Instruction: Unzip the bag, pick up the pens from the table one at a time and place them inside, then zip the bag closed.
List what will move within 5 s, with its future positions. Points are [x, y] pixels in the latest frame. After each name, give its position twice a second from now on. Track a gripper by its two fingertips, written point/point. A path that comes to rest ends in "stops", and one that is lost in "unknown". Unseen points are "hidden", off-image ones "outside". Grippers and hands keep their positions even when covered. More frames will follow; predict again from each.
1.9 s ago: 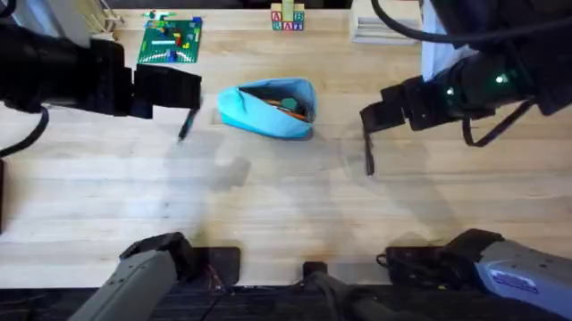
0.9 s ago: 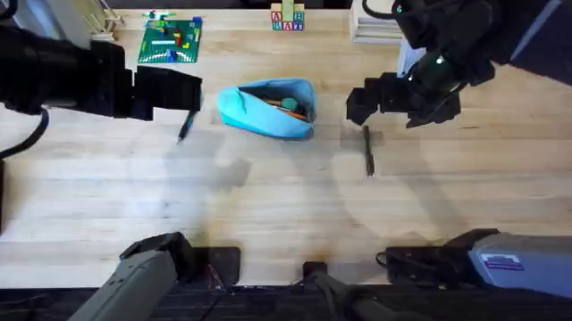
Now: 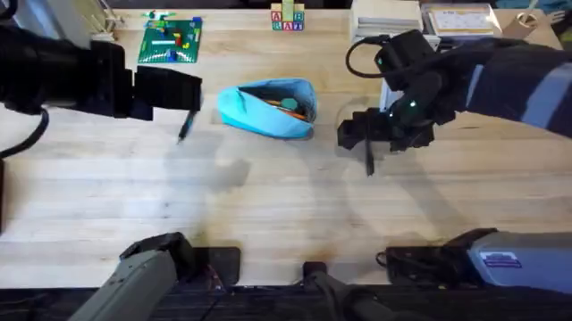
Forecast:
black pen: [368, 151] [368, 151] [370, 149] [370, 148] [364, 122] [357, 97] [339, 79] [312, 71] [285, 81] [282, 92] [279, 103]
robot's right gripper: [352, 144]/[392, 146] [357, 144]/[385, 145] [370, 142]/[371, 142] [371, 141]/[371, 141] [379, 91]/[379, 91] [356, 83]/[356, 83] [340, 73]/[340, 73] [303, 65]/[303, 65] [278, 83]/[278, 83] [274, 99]/[274, 98] [272, 109]/[275, 98]

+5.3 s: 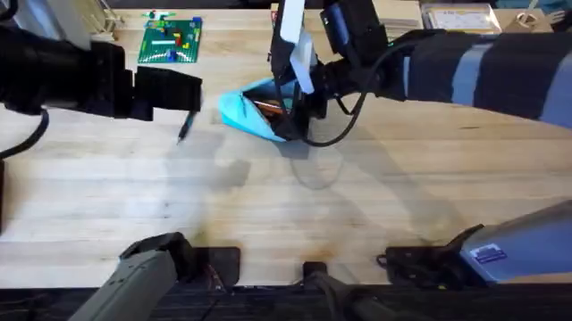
robot's left gripper: [145, 91]/[196, 96] [145, 91]/[196, 96] [145, 91]/[196, 96] [144, 91]/[196, 96] [139, 92]/[189, 95] [125, 87]/[174, 90] [153, 96]/[194, 103] [166, 107]/[202, 114] [166, 108]/[201, 116] [168, 113]/[203, 120] [179, 114]/[201, 119]
robot's right gripper: [270, 123]/[277, 85] [273, 103]/[285, 60] [295, 107]/[318, 65] [338, 117]/[374, 84] [374, 130]/[418, 93] [386, 137]/[431, 99] stops

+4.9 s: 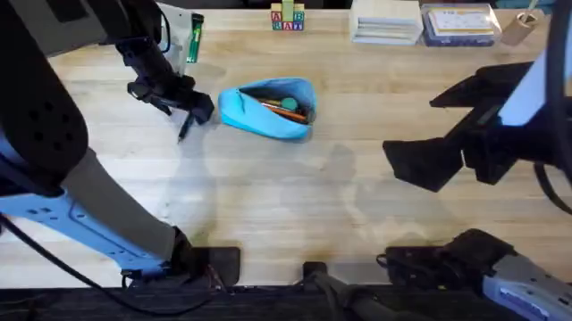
black and blue pen: [189, 119] [186, 119] [182, 119] [170, 102] [160, 75] [196, 60] [245, 55] [269, 53] [280, 58] [280, 74] [278, 87]
robot's left gripper: [174, 113]/[202, 120] [189, 117]/[189, 117] [187, 117]/[187, 117] [175, 102]/[175, 102] [151, 68]/[151, 68] [206, 53]/[206, 54] [248, 52]/[248, 52] [278, 46]/[278, 46] [282, 55]/[282, 55] [282, 73]/[283, 74] [277, 88]/[277, 88]

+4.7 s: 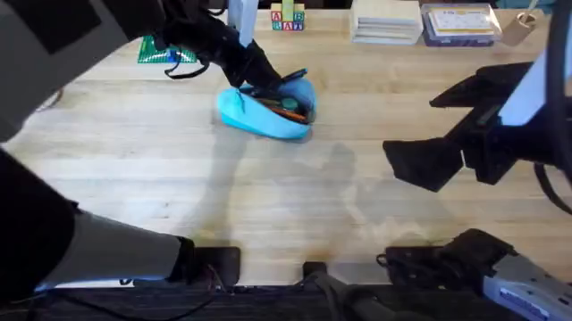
black and blue pen: [279, 82] [277, 90] [278, 94] [280, 98] stops
robot's left gripper: [281, 81]/[281, 81] [275, 91]/[275, 91] [267, 80]/[287, 104] [266, 80]/[288, 103] [261, 41]/[289, 69] [236, 41]/[271, 75] [181, 58]/[230, 92] [133, 68]/[187, 89] [141, 63]/[188, 86] [148, 70]/[191, 89] [147, 70]/[191, 90]
robot's right gripper: [386, 137]/[431, 99] [386, 137]/[431, 99] [386, 137]/[431, 99] [386, 137]/[431, 99] [386, 137]/[431, 99] [386, 137]/[431, 99] [386, 137]/[431, 99] [386, 137]/[432, 100] [385, 135]/[432, 102] [382, 133]/[430, 105] [355, 125]/[400, 109]

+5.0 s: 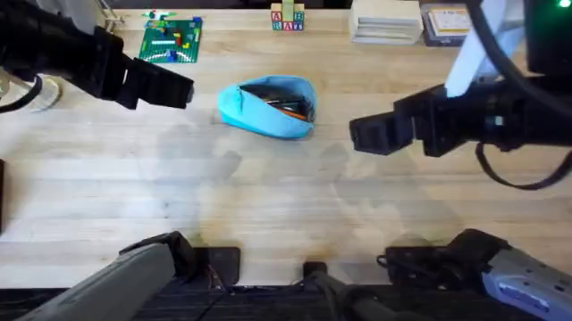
robot's left gripper: [147, 70]/[191, 90] [146, 71]/[190, 90] [143, 72]/[188, 92] [136, 77]/[182, 97] [128, 80]/[169, 107] [135, 74]/[162, 104] [126, 65]/[153, 94] stops
robot's right gripper: [355, 125]/[400, 109] [319, 120]/[363, 105] [289, 125]/[334, 109] [288, 125]/[334, 109] [288, 124]/[334, 111] [281, 114]/[328, 104] [247, 119]/[297, 105] [231, 120]/[282, 108] [230, 110]/[282, 105] [223, 111]/[275, 108] [215, 110]/[265, 107]

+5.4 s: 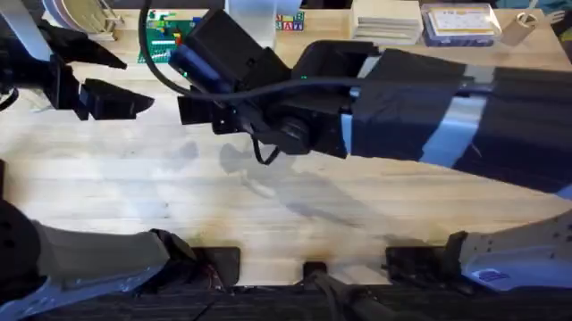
robot's right gripper: [206, 105]/[257, 103] [206, 109]/[255, 105] [205, 108]/[251, 103] [202, 105]/[249, 100] [206, 101]/[251, 97] [211, 101]/[254, 98] [221, 98]/[252, 96] [227, 96]/[247, 95] [232, 96]/[242, 95] [236, 96]/[237, 96] [237, 96]/[237, 96]

